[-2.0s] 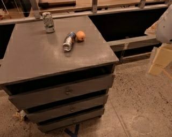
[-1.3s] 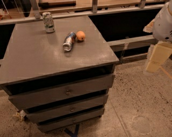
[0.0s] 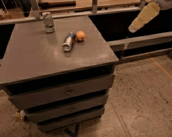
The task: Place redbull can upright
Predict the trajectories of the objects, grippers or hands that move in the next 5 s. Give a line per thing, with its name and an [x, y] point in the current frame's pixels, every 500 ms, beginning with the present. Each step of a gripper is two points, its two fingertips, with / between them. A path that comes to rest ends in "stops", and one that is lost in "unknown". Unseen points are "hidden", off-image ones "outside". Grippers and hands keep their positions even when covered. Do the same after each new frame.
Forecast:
robot gripper with yellow fingers: [131, 30]/[144, 19] [127, 28]/[143, 17] [120, 24]/[141, 15] [104, 18]/[132, 18] [89, 14]/[116, 25] [78, 12]/[104, 26] [70, 12]/[98, 27] [66, 11]/[94, 28] [59, 12]/[89, 30] [54, 13]/[84, 32] [51, 15]/[81, 34]

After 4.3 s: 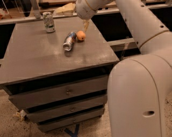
blue and silver Red Bull can: [69, 41] [69, 41] [69, 41] [69, 41] [69, 41] [69, 41] [67, 41] [62, 42] [58, 43] stops
robot gripper with yellow fingers: [54, 13]/[85, 32] [52, 15]/[82, 33] [50, 17]/[79, 35] [49, 19]/[77, 37] [49, 21]/[77, 38] [49, 23]/[77, 39] [51, 28]/[75, 41] [55, 34]/[68, 40] [56, 36]/[63, 39] [55, 36]/[62, 39] [55, 37]/[61, 39]

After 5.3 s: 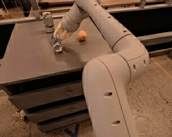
blue and silver Red Bull can: [57, 43] [55, 44] [48, 45] [42, 46] [41, 47] [42, 46] [43, 46] [44, 46] [41, 47] [42, 46] [43, 46]
robot gripper with yellow fingers: [54, 37]/[61, 40] [47, 33]/[68, 42] [41, 31]/[70, 41] [36, 31]/[69, 38] [33, 32]/[66, 37] [30, 34]/[64, 35] [27, 36]/[61, 33] [28, 38]/[62, 32] [29, 40]/[62, 33] [29, 43]/[62, 35] [30, 45]/[62, 37]

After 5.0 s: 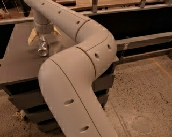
blue and silver Red Bull can: [43, 46] [45, 46] [46, 47] [43, 44] [37, 38] [32, 32] [30, 29] [33, 31] [33, 32] [33, 33] [34, 33]
robot gripper with yellow fingers: [30, 45]/[62, 37] [37, 46]/[55, 42] [42, 47]/[52, 44] [37, 42]/[48, 40] [30, 35]/[40, 33] [23, 27]/[32, 25] [19, 22]/[27, 20] [21, 25]/[30, 22] [21, 27]/[29, 24] [21, 27]/[29, 24] [23, 28]/[31, 23]

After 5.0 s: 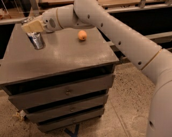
blue and silver Red Bull can: [34, 33] [35, 35] [37, 37] [38, 42] [39, 44] [39, 46] [39, 47] stops
robot gripper with yellow fingers: [23, 28]/[31, 23] [24, 30]/[33, 23] [27, 33]/[37, 25] [29, 37]/[39, 30] [30, 40]/[40, 32] [30, 41]/[40, 34] [31, 43]/[41, 36] [31, 44]/[41, 36] [30, 43]/[41, 35] [28, 45]/[43, 34] [25, 50]/[48, 31]

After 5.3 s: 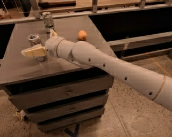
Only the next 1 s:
robot gripper with yellow fingers: [22, 53]/[51, 30] [31, 54]/[58, 31] [40, 55]/[67, 32]

